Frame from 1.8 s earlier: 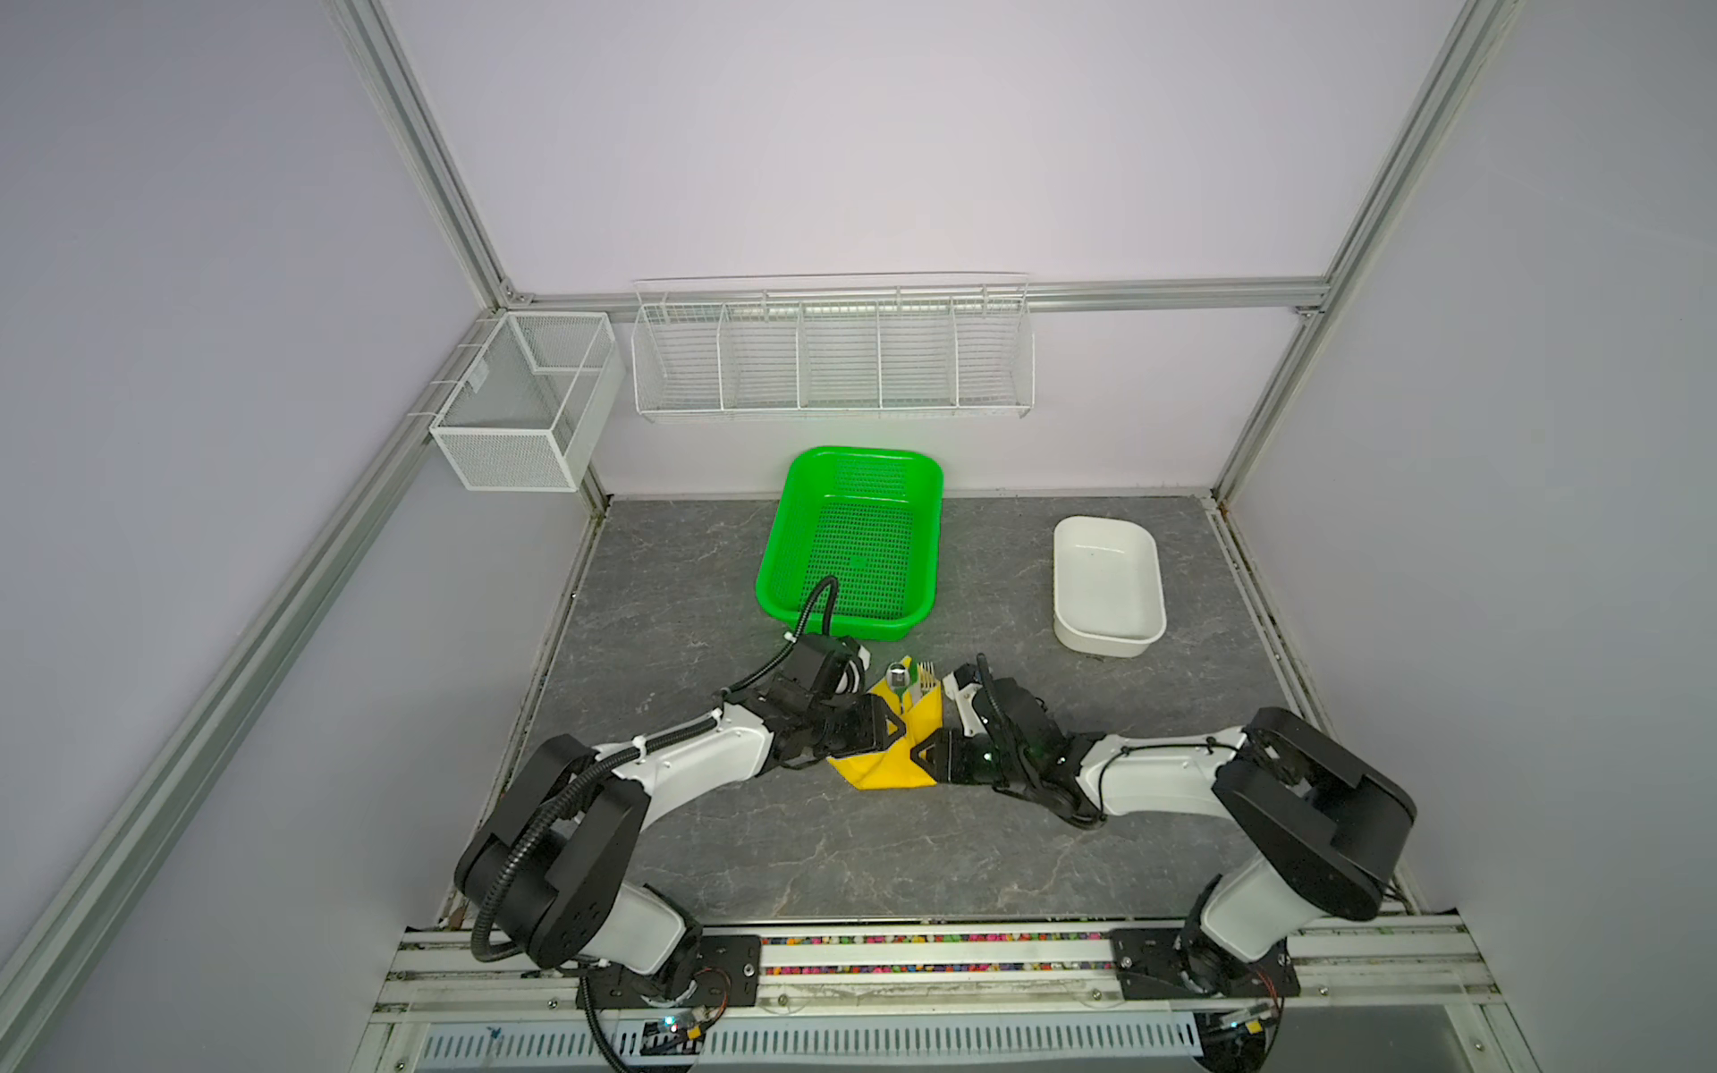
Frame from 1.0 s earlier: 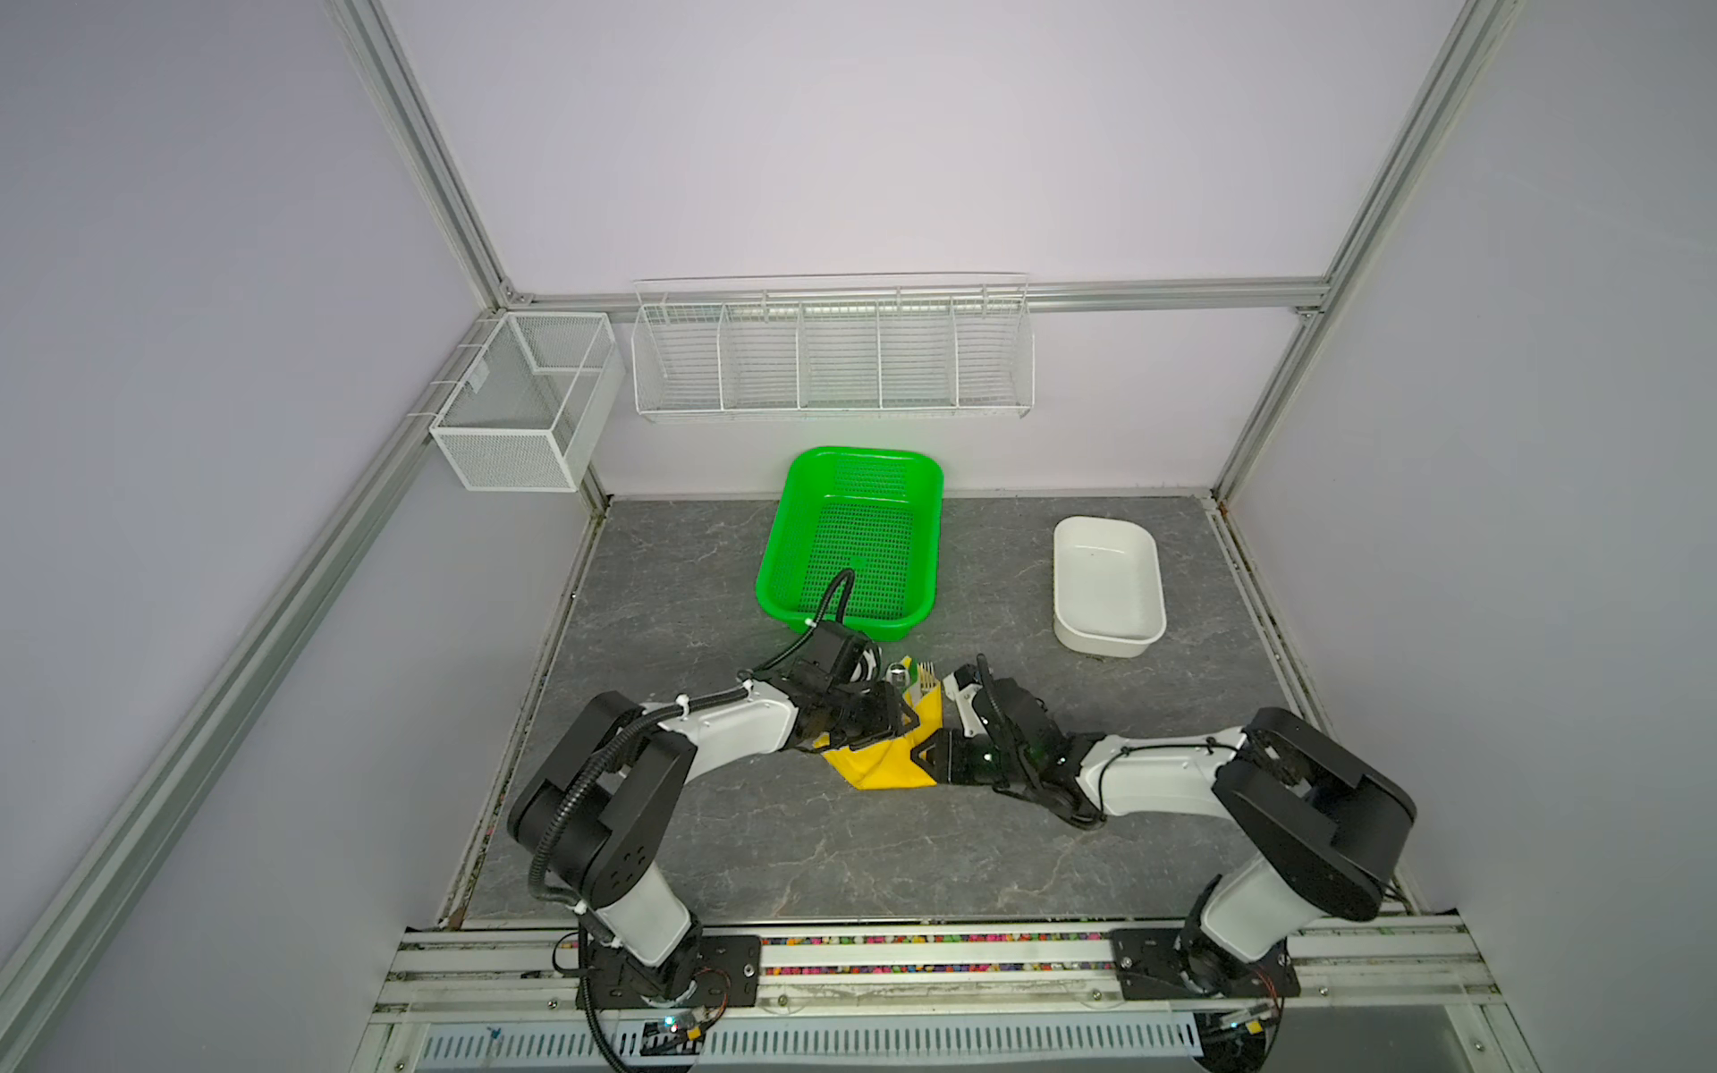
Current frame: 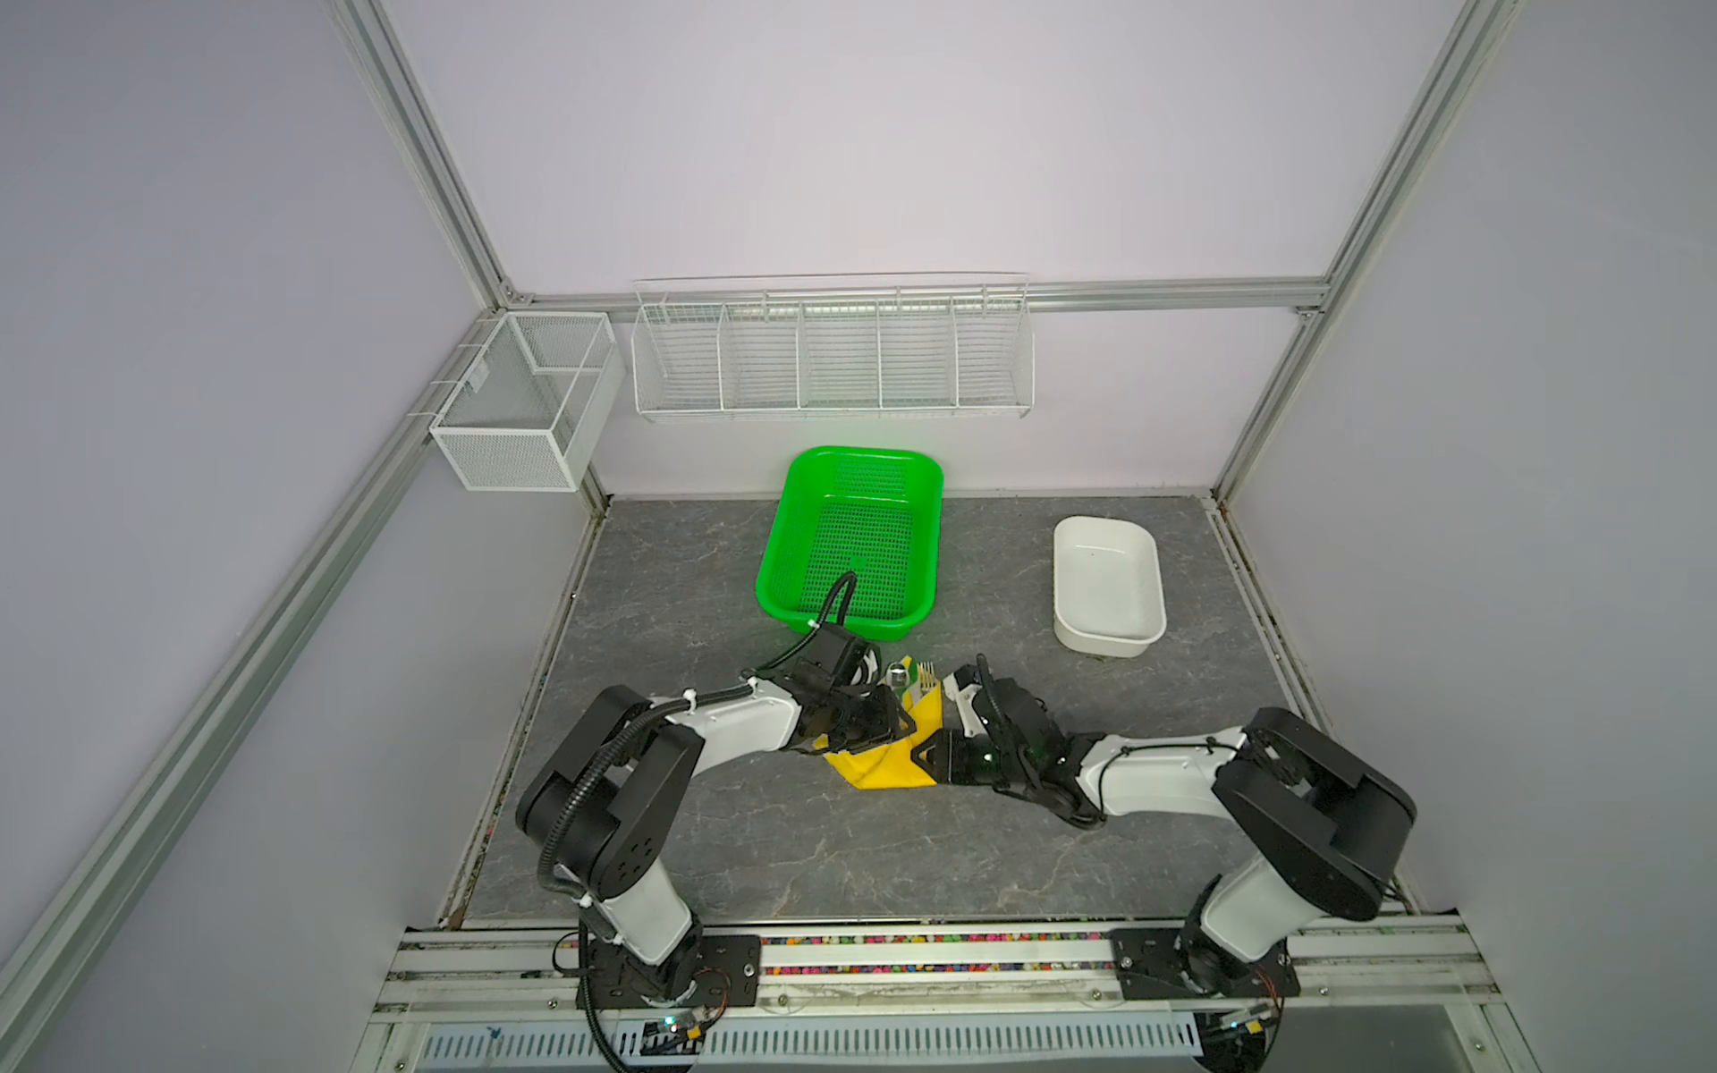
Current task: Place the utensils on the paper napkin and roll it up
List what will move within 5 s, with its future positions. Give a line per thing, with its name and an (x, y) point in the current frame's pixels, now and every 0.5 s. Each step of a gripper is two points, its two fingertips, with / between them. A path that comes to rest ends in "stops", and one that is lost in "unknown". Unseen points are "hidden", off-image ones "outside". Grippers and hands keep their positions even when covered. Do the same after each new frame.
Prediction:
robot's left gripper: (894, 736)/(915, 729) (898, 728)/(905, 726) (893, 728)/(896, 727) (885, 730)/(888, 729) (884, 731)/(886, 730) stops

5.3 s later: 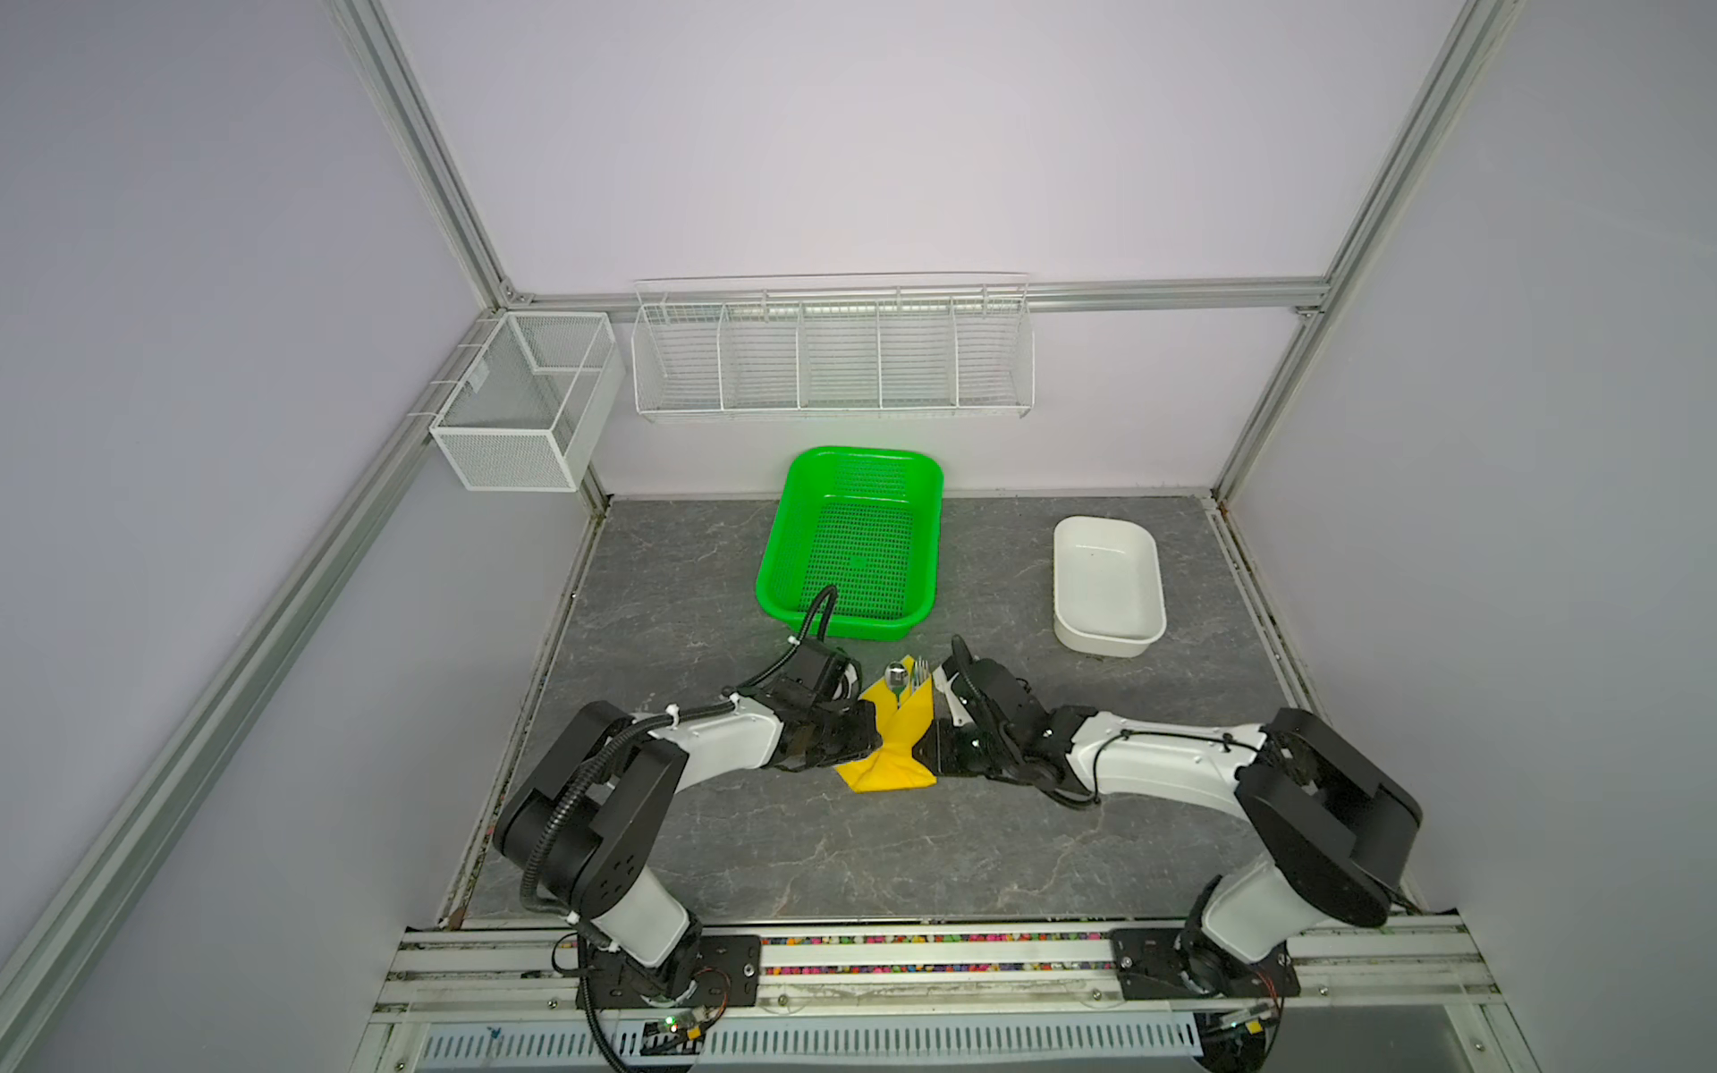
robot's left gripper: (877, 743)/(880, 743) (876, 743)/(879, 743) (876, 743)/(879, 742) (876, 743)/(878, 743) (876, 744)/(878, 743) (875, 744)/(878, 743) (861, 738)/(881, 733) (798, 736)/(829, 720) (804, 747)/(828, 730) (820, 737)/(840, 721) (836, 740)/(852, 719)

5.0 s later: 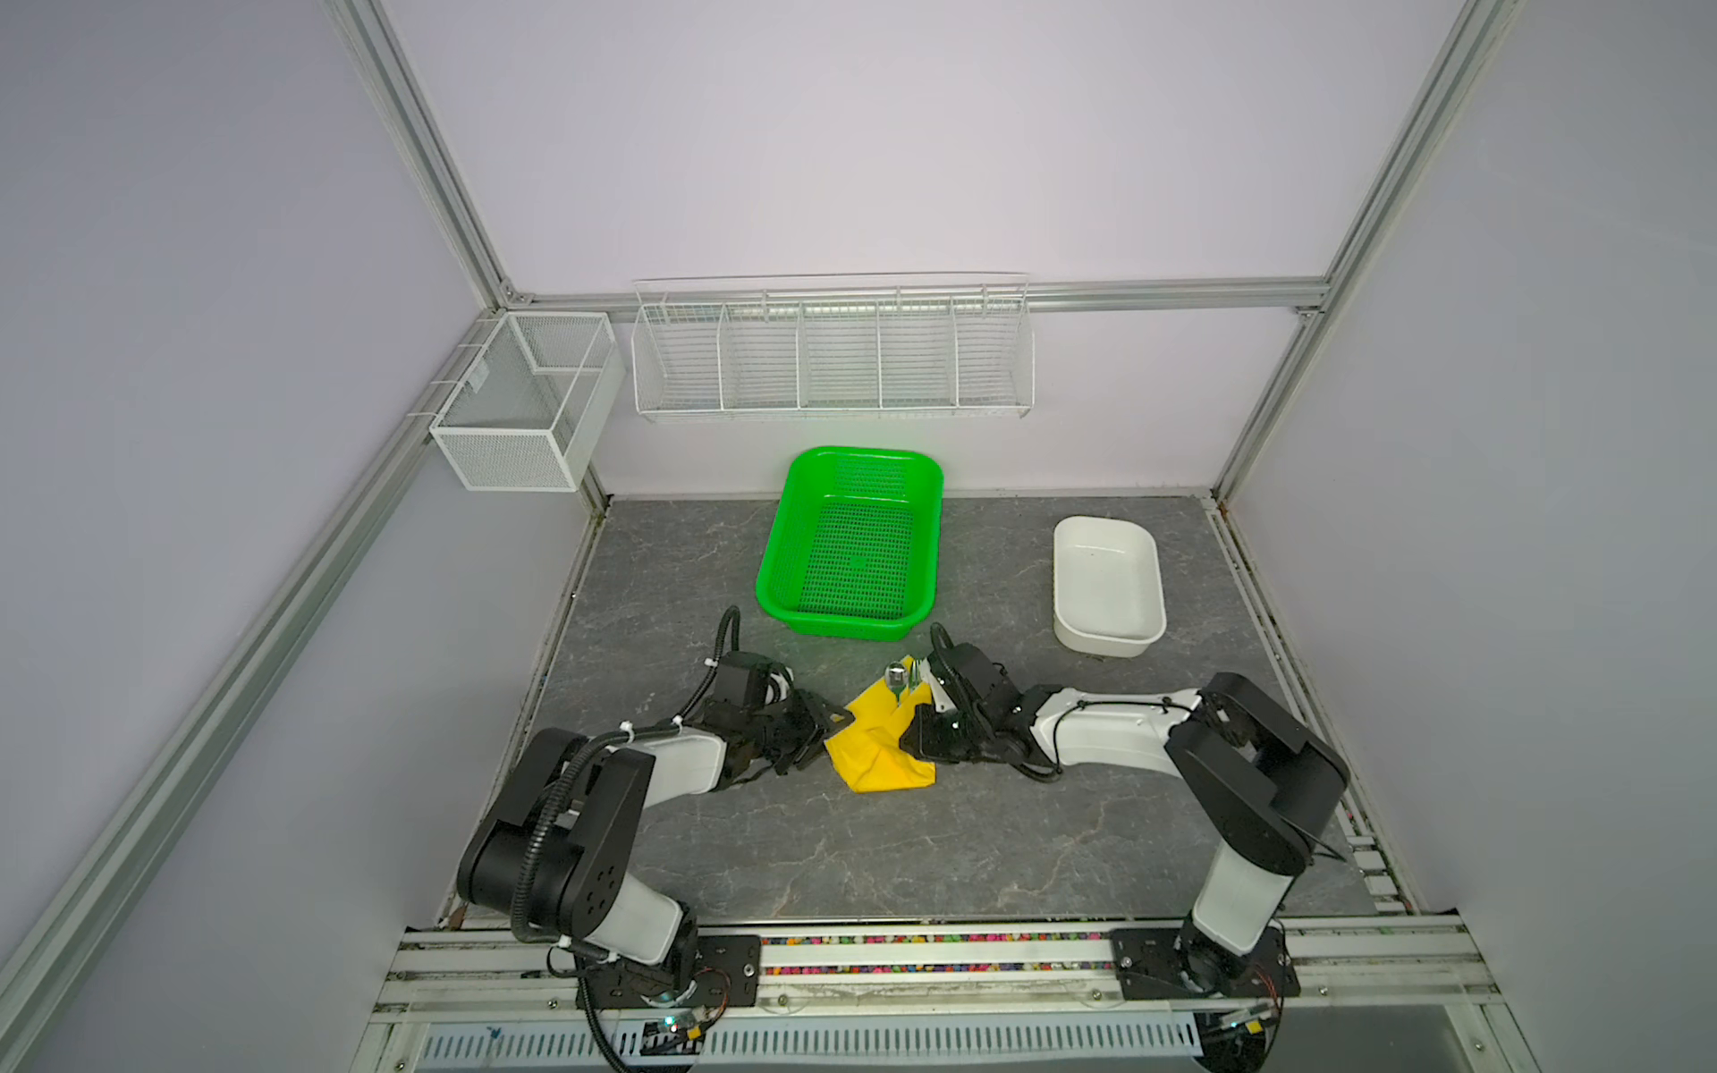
robot's left gripper: (836, 740)/(852, 719) (842, 758)/(854, 738) (844, 744)/(848, 740) (865, 725)/(867, 723) (887, 713)/(889, 712) (886, 724)/(888, 722) (884, 726)/(886, 724) (893, 725)/(896, 723) (908, 731)/(911, 729) stops

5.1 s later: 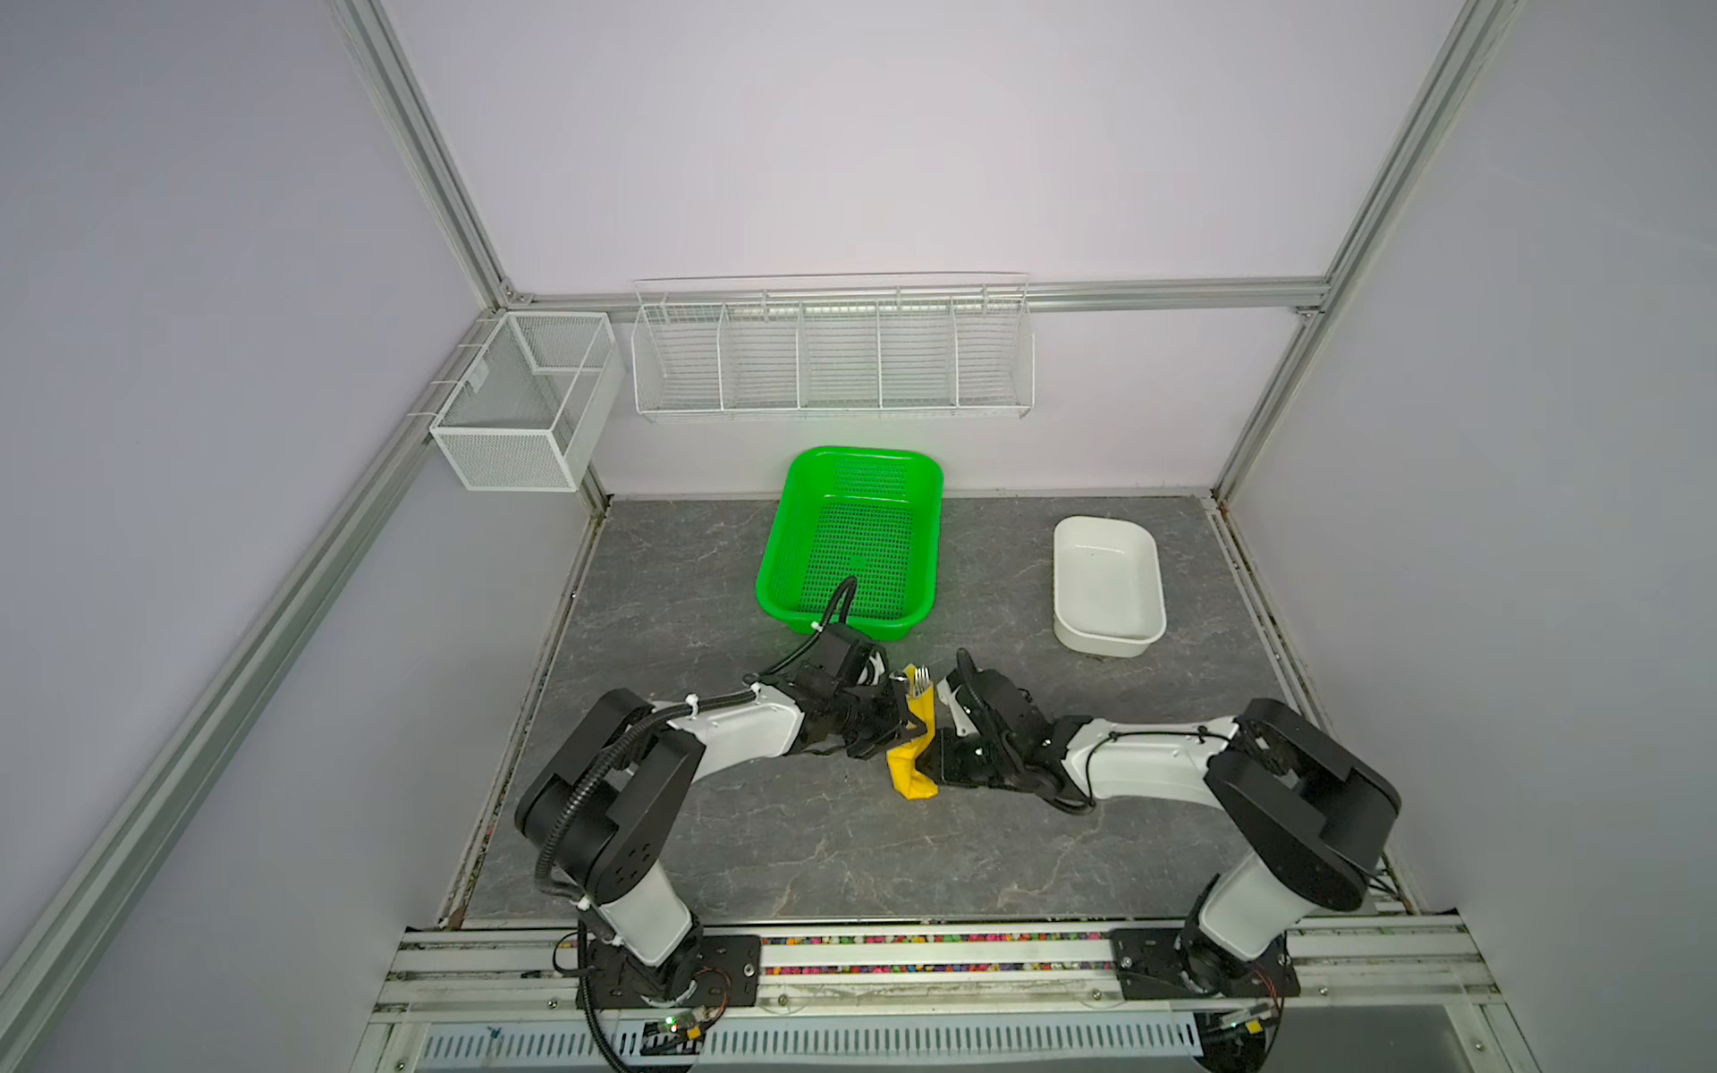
robot's right gripper: (916, 764)/(924, 765) (914, 764)/(924, 765) (935, 748)/(951, 752) (938, 724)/(955, 734) (934, 715)/(953, 727) (937, 704)/(955, 718) (926, 700)/(947, 716) (928, 710)/(941, 719) (933, 717)/(935, 718) (936, 720)/(937, 721) (936, 728)/(941, 731)

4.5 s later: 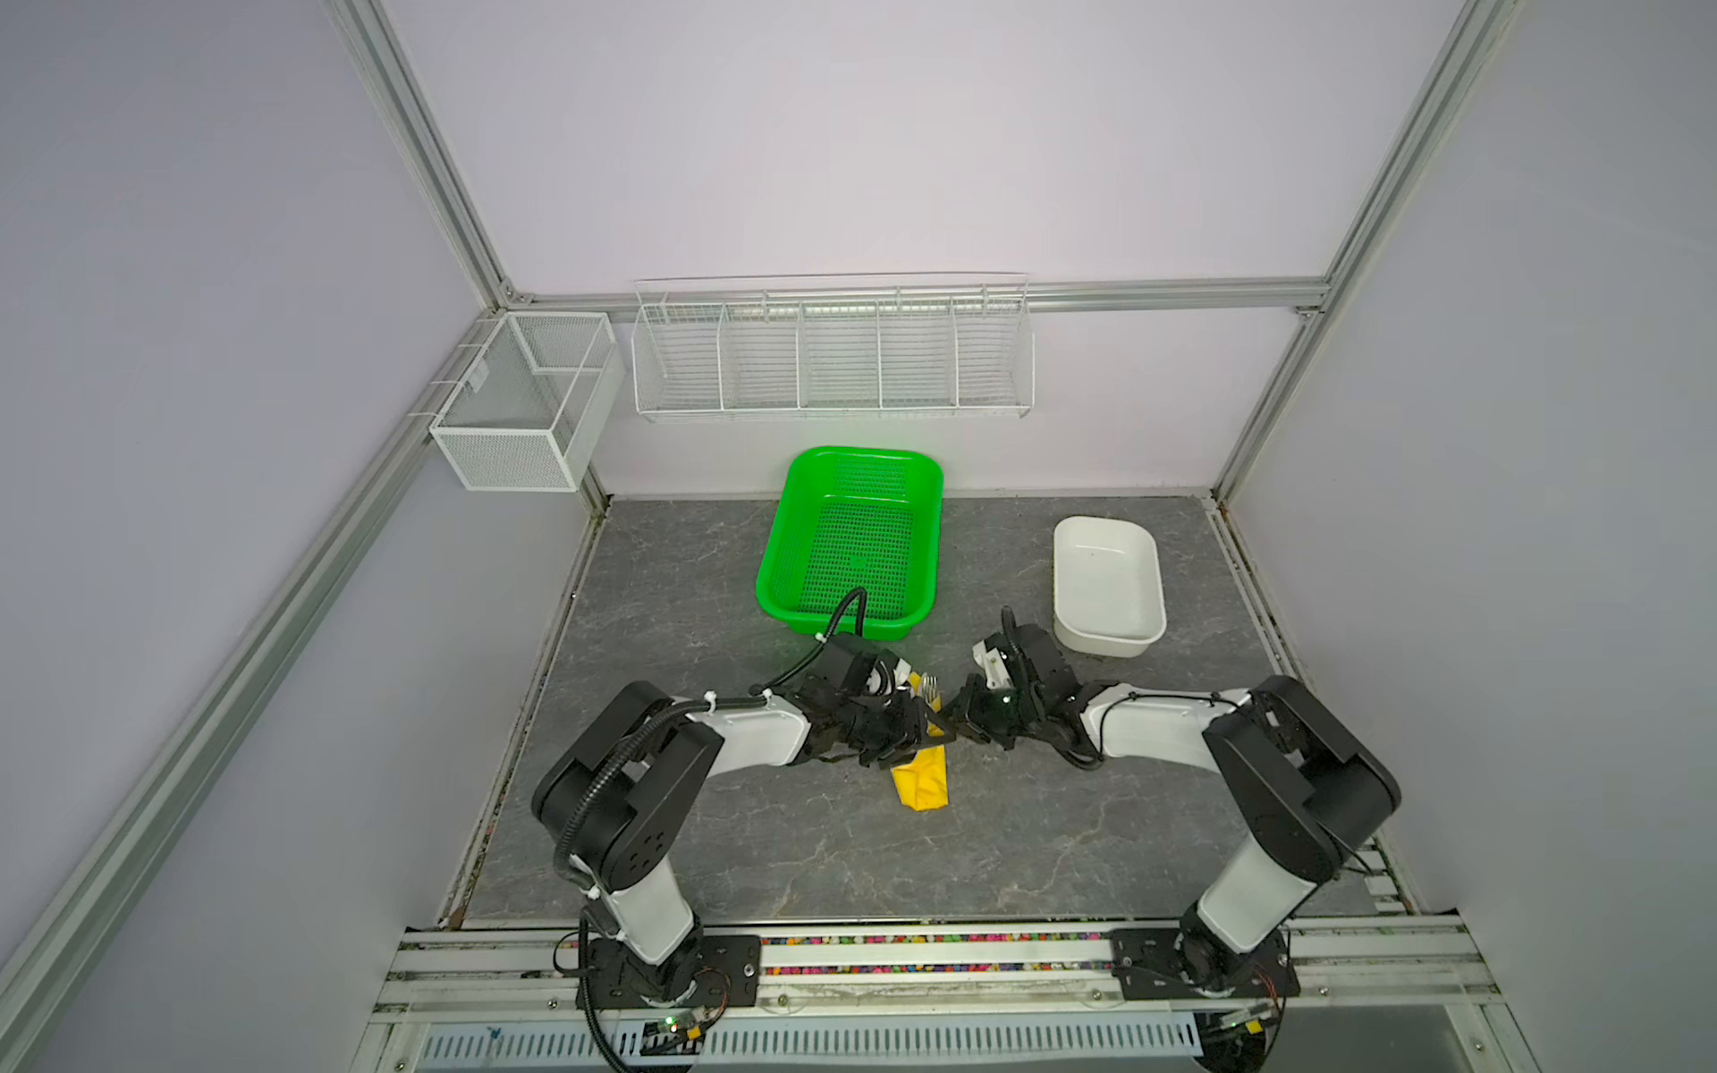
robot's right gripper: (936, 719)/(937, 720) (936, 728)/(940, 730) (946, 726)/(964, 738) (970, 730)/(992, 744) (936, 755)/(962, 766) (926, 745)/(952, 758) (924, 739)/(950, 755) (930, 738)/(943, 746) stops

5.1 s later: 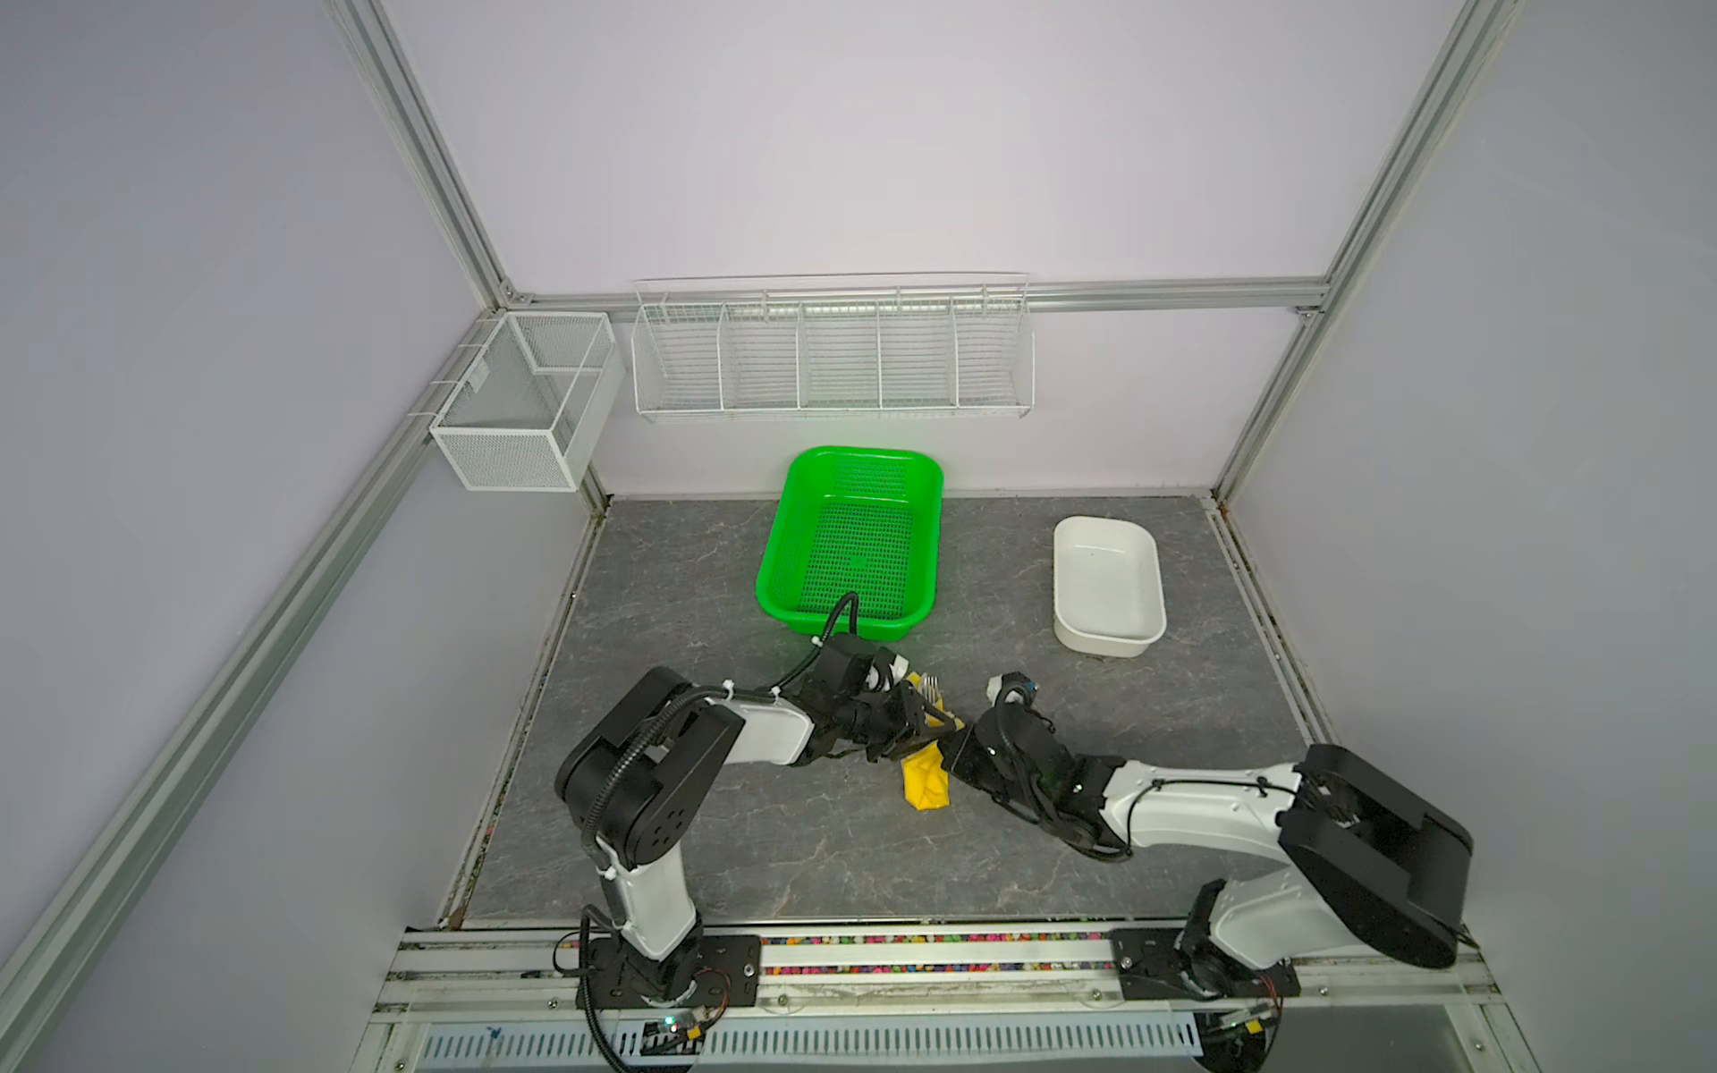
robot's left gripper: (941, 741)/(955, 729) (936, 744)/(950, 732) (908, 725)/(925, 710) (882, 755)/(893, 748) (913, 744)/(921, 739) (918, 752)/(925, 747) (919, 753)/(926, 748) (919, 755)/(928, 749) (900, 758)/(912, 753) (886, 774)/(920, 781) (898, 775)/(925, 783)
robot's right gripper: (940, 740)/(942, 742) (944, 742)/(946, 744) (944, 742)/(947, 743) (944, 742)/(946, 743) (944, 741)/(947, 743) (936, 728)/(960, 744) (929, 705)/(960, 729) (939, 727)/(943, 730) stops

